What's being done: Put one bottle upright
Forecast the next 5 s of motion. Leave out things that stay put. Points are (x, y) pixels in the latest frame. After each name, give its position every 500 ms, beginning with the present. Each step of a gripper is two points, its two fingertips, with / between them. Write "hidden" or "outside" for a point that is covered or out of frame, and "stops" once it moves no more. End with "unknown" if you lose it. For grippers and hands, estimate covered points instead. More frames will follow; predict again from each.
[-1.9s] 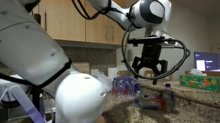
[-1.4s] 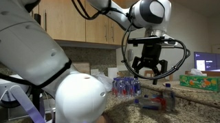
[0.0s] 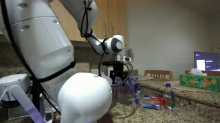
clear water bottle with blue cap: (150, 104) (150, 104) (150, 104) (150, 104) (150, 104) (150, 104) (149, 104) (148, 103) (146, 103) (137, 92) (124, 75)
gripper: (124, 87)/(114, 85) (125, 86)/(116, 84) (122, 89)/(115, 86) (125, 97)/(121, 91) (138, 98)/(137, 92) (131, 100)/(133, 94) (133, 103)/(136, 98) (135, 104)/(137, 100) (135, 104)/(136, 102) (127, 95)/(128, 92) (115, 76)/(115, 73)

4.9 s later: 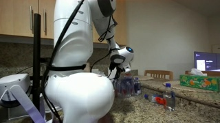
clear water bottle with blue cap: (124, 76) (123, 74) (121, 72) (122, 76) (133, 94) (160, 108) (159, 110) stops
gripper: (115, 79)/(116, 76) (119, 71)/(119, 68) (127, 64)/(127, 61) (133, 62)/(134, 58) (132, 64)/(133, 61) (128, 71)/(128, 69) (127, 73)/(127, 70) (129, 76)/(129, 72) (143, 81)/(141, 74) (164, 107)/(161, 96) outside/(169, 110)

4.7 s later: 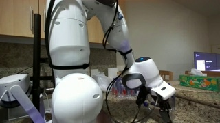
clear water bottle with blue cap: (159, 110) (157, 110) (155, 109) (155, 109) (155, 109) (155, 109) (156, 109) (157, 111) (159, 109) (149, 104) (144, 99)
gripper: (170, 122)/(169, 108) (164, 117)/(164, 104) (154, 106)/(154, 95) (149, 115)/(151, 103) (150, 110)/(150, 100) (147, 106)/(145, 96) (148, 114)/(146, 103) (147, 117)/(146, 108) (147, 113)/(147, 110) (137, 104)/(137, 103) (133, 87)/(133, 87)

